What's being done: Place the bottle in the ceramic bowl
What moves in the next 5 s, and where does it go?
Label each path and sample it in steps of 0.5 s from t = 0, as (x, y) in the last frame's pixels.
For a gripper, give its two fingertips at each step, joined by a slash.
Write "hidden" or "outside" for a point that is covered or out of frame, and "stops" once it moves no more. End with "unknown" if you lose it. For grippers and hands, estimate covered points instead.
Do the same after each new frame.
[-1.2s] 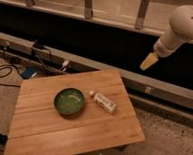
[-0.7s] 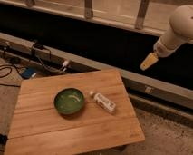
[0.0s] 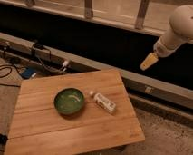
robot's right gripper: (142, 68)/(156, 55) (142, 68)/(156, 55) (142, 68)/(156, 55) (131, 63)/(145, 50) (120, 74)/(132, 60) (119, 82)/(131, 67) (117, 85)/(128, 69) (106, 94)/(113, 78) (104, 103)/(111, 87) (104, 103)/(110, 87) (102, 105)/(108, 89)

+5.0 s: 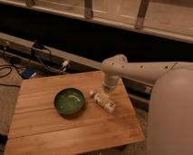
small plastic bottle with white label: (103, 103) (103, 103) (103, 104) (103, 106) (105, 102) (108, 95) (102, 88) (86, 88) (73, 92) (67, 94) (69, 95)
robot's right gripper: (102, 105)/(108, 89) (100, 108)/(106, 94) (95, 110)/(101, 98) (98, 107)/(100, 102) (101, 104)/(101, 103) (107, 95)/(107, 94) (100, 86)/(100, 85) (82, 86)/(83, 85) (64, 95)/(64, 93) (64, 100)/(64, 89) (64, 104)/(64, 84)

